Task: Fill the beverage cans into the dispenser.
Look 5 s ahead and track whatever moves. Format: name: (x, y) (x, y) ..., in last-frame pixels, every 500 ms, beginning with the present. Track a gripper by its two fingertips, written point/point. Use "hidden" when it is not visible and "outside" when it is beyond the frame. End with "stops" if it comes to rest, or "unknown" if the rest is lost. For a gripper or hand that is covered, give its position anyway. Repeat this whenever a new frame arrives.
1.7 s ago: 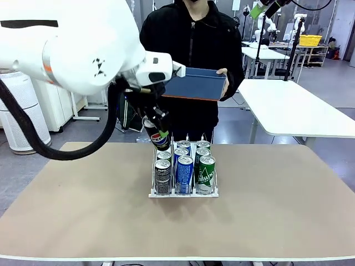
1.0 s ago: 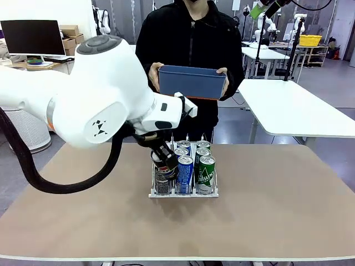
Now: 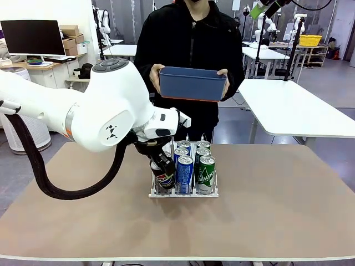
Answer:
black soda can: (163, 177) (163, 177) (163, 177) (163, 175) (163, 170) stops
black soda can: (164, 170) (164, 170) (164, 169) (164, 167) (165, 162) stops
robot's left gripper: (169, 177)/(159, 166) (168, 178)/(158, 168) (163, 179)/(153, 169) (166, 177)/(156, 168) (165, 173)/(154, 166) (164, 172)/(153, 164) (167, 174)/(156, 168) (167, 177)/(157, 172) (167, 177)/(157, 172) (172, 177)/(154, 168) (171, 171)/(154, 161)

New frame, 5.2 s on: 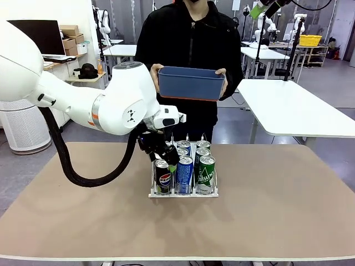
robot's left gripper: (172, 171)/(154, 161) (173, 171)/(155, 161) (174, 169)/(157, 159) (161, 141)/(147, 133) (133, 97)/(121, 89) (128, 59)/(116, 51) (128, 58)/(116, 49) (127, 53)/(115, 46) (118, 26)/(108, 23) (124, 20)/(114, 17) (123, 20)/(113, 16)

